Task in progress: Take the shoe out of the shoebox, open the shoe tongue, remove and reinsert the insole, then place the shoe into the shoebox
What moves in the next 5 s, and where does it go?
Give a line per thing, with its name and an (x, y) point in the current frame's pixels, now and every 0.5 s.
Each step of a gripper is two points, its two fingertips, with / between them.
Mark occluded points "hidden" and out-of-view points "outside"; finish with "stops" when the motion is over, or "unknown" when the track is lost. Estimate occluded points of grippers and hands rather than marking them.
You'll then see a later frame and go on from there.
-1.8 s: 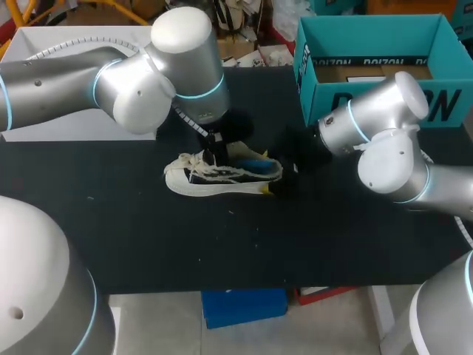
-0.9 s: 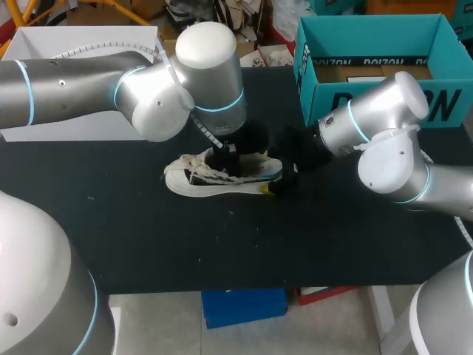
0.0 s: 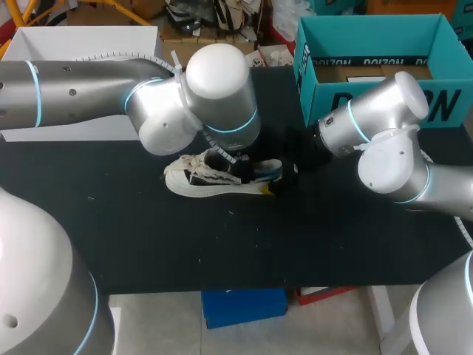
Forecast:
blue and cream insole: (225, 176) (226, 175) (230, 158) (235, 141) (234, 129) (229, 125) (237, 115) (243, 106) (247, 98) stops
robot's left gripper: (250, 166)/(251, 181) (253, 174)/(253, 177) (252, 160)/(252, 162) (257, 131)/(257, 133) (250, 106)/(250, 108) (235, 105)/(234, 107) (232, 93)/(232, 94) (244, 76)/(243, 76) (246, 67)/(245, 68) stops
robot's right gripper: (259, 191)/(259, 167) (259, 191)/(259, 167) (259, 191)/(259, 167) (259, 191)/(259, 167) (259, 191)/(259, 167) (259, 191)/(259, 167) (259, 191)/(259, 167) (259, 191)/(259, 167) (259, 191)/(259, 167) (265, 194)/(263, 166) (273, 186)/(271, 159)

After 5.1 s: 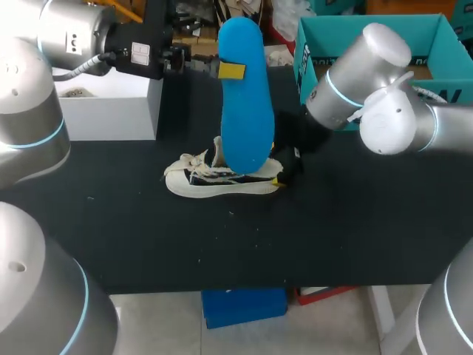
robot's right gripper: (272, 185)/(270, 158) (266, 181)/(264, 154) (261, 182)/(258, 155) (258, 182)/(256, 155) (256, 179)/(255, 152) (262, 184)/(262, 155) (265, 186)/(265, 157) (267, 190)/(268, 161) (266, 192)/(267, 164) (272, 188)/(272, 159) (274, 173)/(271, 146)

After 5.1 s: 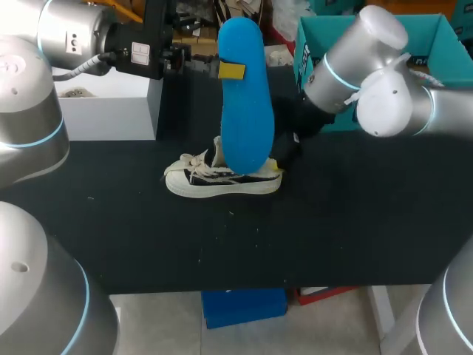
black and cream canvas sneaker: (223, 174) (223, 174) (223, 174) (223, 173) (224, 170) (227, 162) (239, 144) (247, 130) (245, 129) (245, 138) (245, 146)
robot's right gripper: (272, 171)/(269, 144) (255, 163)/(251, 138) (240, 162)/(236, 138) (236, 159)/(234, 145) (234, 153)/(234, 153) (234, 152)/(233, 151) (251, 131)/(251, 131) (256, 117)/(256, 116) (250, 124)/(251, 124) (250, 133)/(251, 133) (251, 143)/(251, 143)

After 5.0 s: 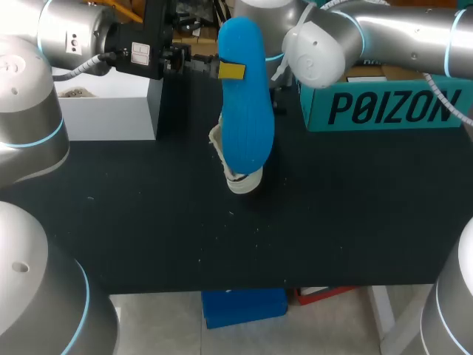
black and cream canvas sneaker: (245, 146) (244, 152) (245, 156) stops
blue and cream insole: (247, 98) (247, 98) (247, 98) (247, 98) (247, 98) (247, 98) (247, 98) (247, 98) (247, 98) (248, 108) (250, 124)
robot's left gripper: (244, 70)/(244, 71) (244, 70)/(244, 71) (244, 70)/(244, 71) (244, 70)/(244, 71) (244, 70)/(244, 71) (244, 70)/(244, 71) (244, 70)/(244, 71) (244, 70)/(244, 71) (244, 70)/(244, 71) (244, 70)/(244, 71) (250, 83)/(249, 85)
robot's right gripper: (251, 143)/(251, 143) (250, 153)/(251, 153) (254, 159)/(255, 159) (254, 160)/(258, 160) (237, 143)/(268, 146) (242, 122)/(275, 133) (251, 115)/(277, 131) (255, 109)/(277, 130) (267, 102)/(278, 128) (272, 98)/(278, 122) (273, 96)/(280, 120)

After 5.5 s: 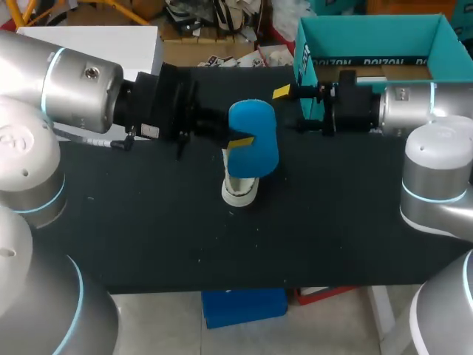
blue and cream insole: (253, 140) (251, 143) (250, 152) (252, 179) (248, 189) (244, 194) (233, 196) (231, 176) (236, 148) (245, 138) (245, 138)
robot's left gripper: (254, 136)/(253, 139) (251, 140)/(250, 143) (254, 146)/(253, 150) (251, 185)/(250, 189) (248, 200)/(248, 203) (247, 209)/(246, 212) (233, 225)/(232, 226) (231, 203)/(230, 204) (239, 170)/(239, 172) (248, 159)/(247, 161) (248, 159)/(247, 161)

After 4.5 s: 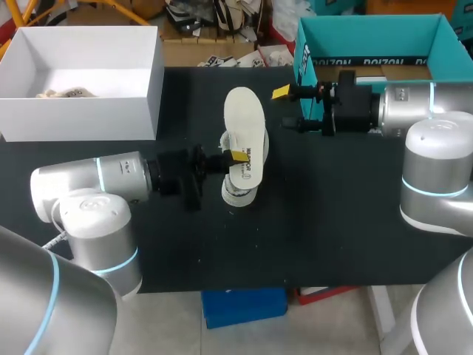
robot's left gripper: (248, 159)/(247, 161) (248, 159)/(247, 161) (248, 159)/(247, 161) (248, 159)/(247, 161) (248, 159)/(247, 161) (248, 159)/(247, 161) (240, 151)/(228, 168) (238, 147)/(213, 164) (244, 152)/(211, 159) (264, 141)/(225, 151) (267, 144)/(223, 149)
robot's right gripper: (273, 96)/(280, 120) (271, 104)/(275, 126) (258, 112)/(262, 134) (248, 117)/(251, 130) (244, 125)/(245, 131) (244, 129)/(244, 130) stops

